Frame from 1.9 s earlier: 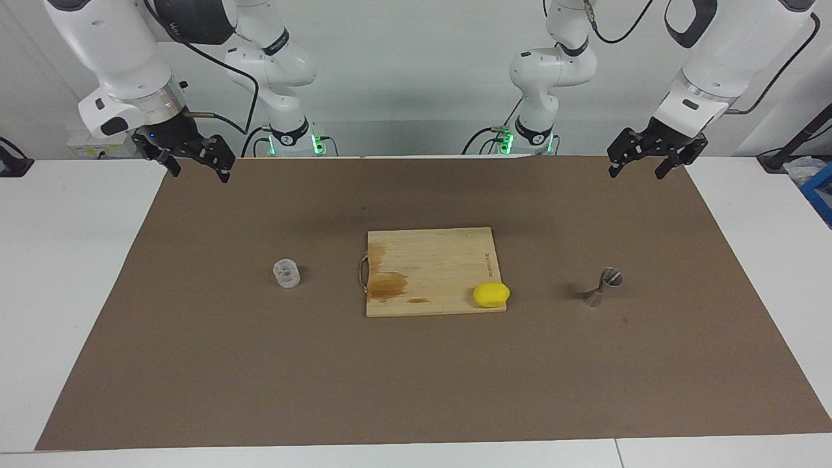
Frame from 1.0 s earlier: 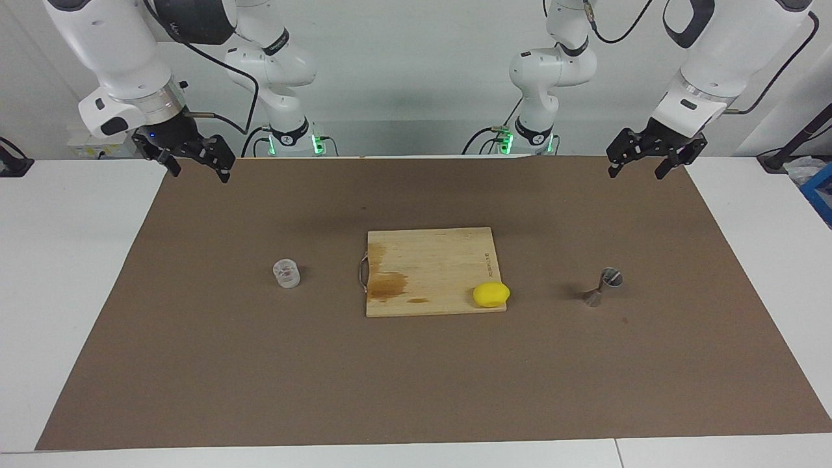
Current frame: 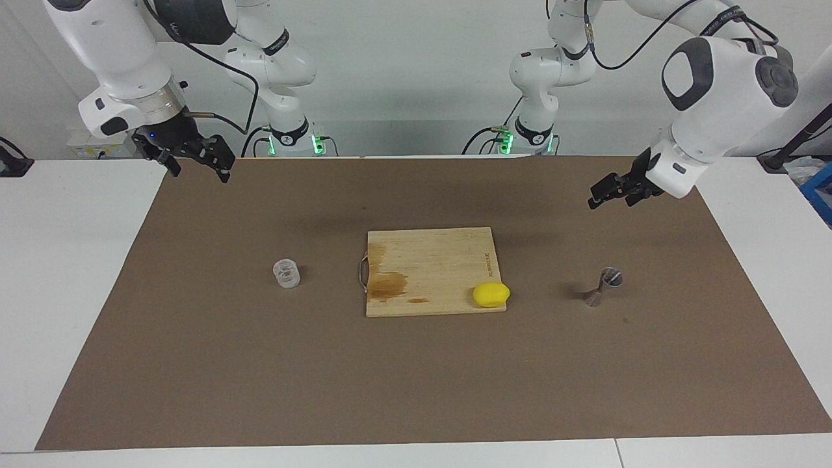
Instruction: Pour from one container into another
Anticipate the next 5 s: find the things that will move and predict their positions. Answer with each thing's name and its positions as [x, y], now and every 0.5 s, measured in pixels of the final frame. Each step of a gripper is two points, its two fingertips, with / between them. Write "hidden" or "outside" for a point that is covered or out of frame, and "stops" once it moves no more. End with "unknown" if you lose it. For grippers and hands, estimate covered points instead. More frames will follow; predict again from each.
metal jigger: [603, 287] [603, 287] [603, 287] [603, 287] [603, 287] [603, 287] [602, 288] [601, 288] [588, 286] [534, 277] [439, 266]
robot's left gripper: [594, 205]/[628, 202] [610, 246]/[612, 224] [637, 275]/[613, 244] [642, 293]/[611, 263] [635, 293]/[605, 263] [630, 295]/[600, 266] [625, 294]/[600, 270] [618, 291]/[602, 276] [615, 291]/[599, 274] [554, 276]/[541, 256] [445, 267]/[433, 248]

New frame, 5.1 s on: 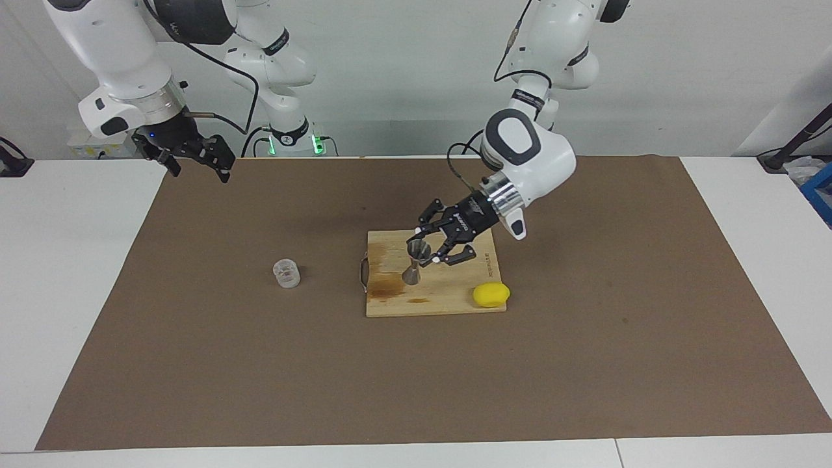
metal jigger: [415, 263] [398, 265] [403, 274] stops
robot's left gripper: [423, 265]/[411, 247] [402, 270]/[391, 253] [407, 280]/[395, 264] [404, 282]/[392, 265] [398, 279]/[387, 262] [398, 279]/[388, 263] [401, 282]/[387, 260] [405, 283]/[389, 252] [433, 257]/[420, 227] [506, 251]/[501, 229] [574, 238]/[589, 218]
robot's right gripper: [179, 173]/[225, 178] [179, 173]/[225, 178] [179, 173]/[225, 178] [179, 172]/[225, 178] [181, 178]/[223, 189] [203, 198]/[231, 219] [240, 223]/[251, 250] [253, 254]/[253, 283] [258, 264]/[256, 295] [270, 266]/[269, 297] [283, 264]/[283, 293]

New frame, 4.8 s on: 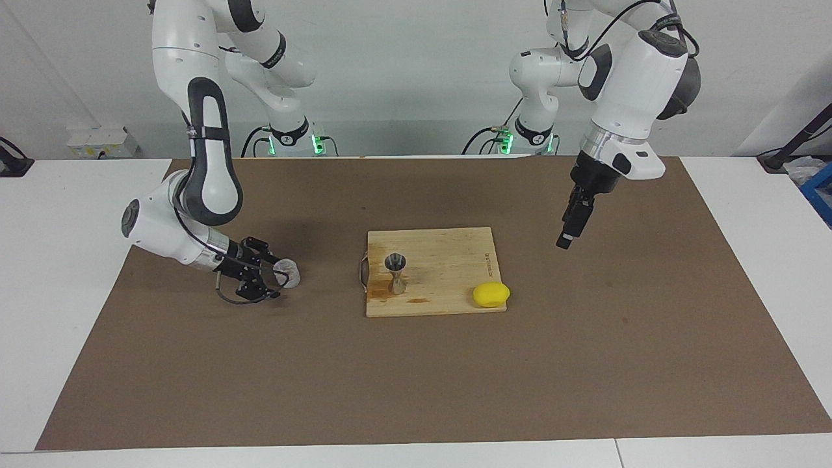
small clear glass: [286, 273] [286, 273] [285, 273] [313, 273] [341, 267] [366, 264] stops
robot's left gripper: [566, 244]/[571, 222] [597, 217]/[632, 207] [602, 183]/[645, 179] [612, 180]/[654, 178] [617, 167]/[660, 166] stops
robot's right gripper: [279, 264]/[278, 295] [286, 266]/[288, 290] [286, 268]/[287, 284] [314, 269]/[313, 287] [339, 264]/[339, 283] [363, 262]/[365, 279] [368, 262]/[375, 278] stops

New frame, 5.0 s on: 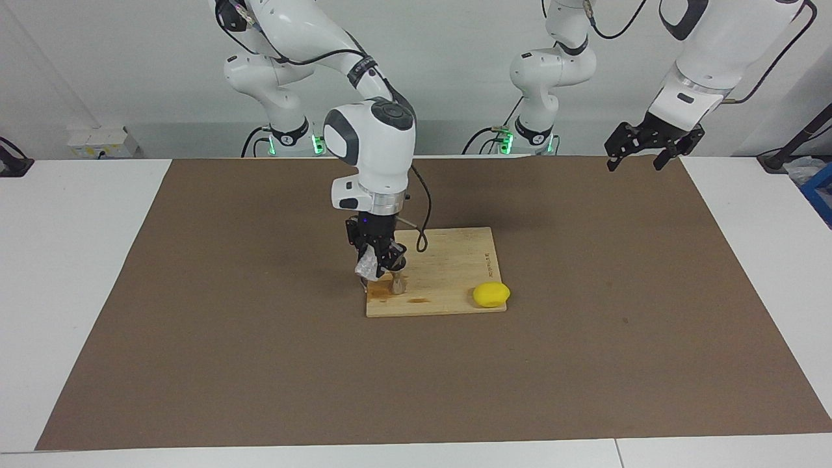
small clear glass: [369, 261] [373, 261] [375, 261] [377, 261] [376, 261] [376, 260] [366, 266] [349, 272] [313, 280] [283, 286] [274, 286]
robot's right gripper: [363, 263]/[379, 275] [365, 264]/[382, 275] [369, 264]/[386, 274] [370, 264]/[387, 274] [369, 264]/[387, 274] [371, 262]/[388, 273] [364, 264]/[376, 277] [345, 270]/[350, 286] [312, 277]/[309, 296] [284, 281]/[282, 299] [276, 280]/[274, 297]

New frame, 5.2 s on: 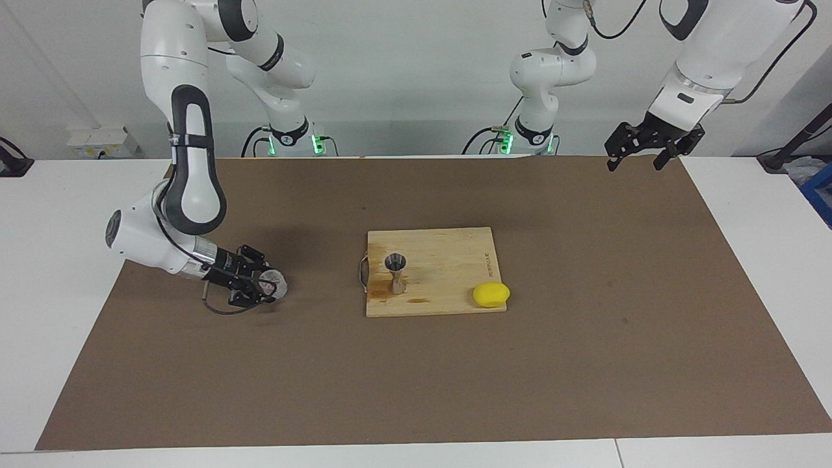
robot's right gripper: [276, 275]/[274, 299] [264, 256]/[271, 285] [256, 245]/[281, 264] [237, 222]/[273, 234] [192, 187]/[236, 196] [195, 173]/[241, 179] [200, 172]/[245, 177] [201, 175]/[246, 179] stops

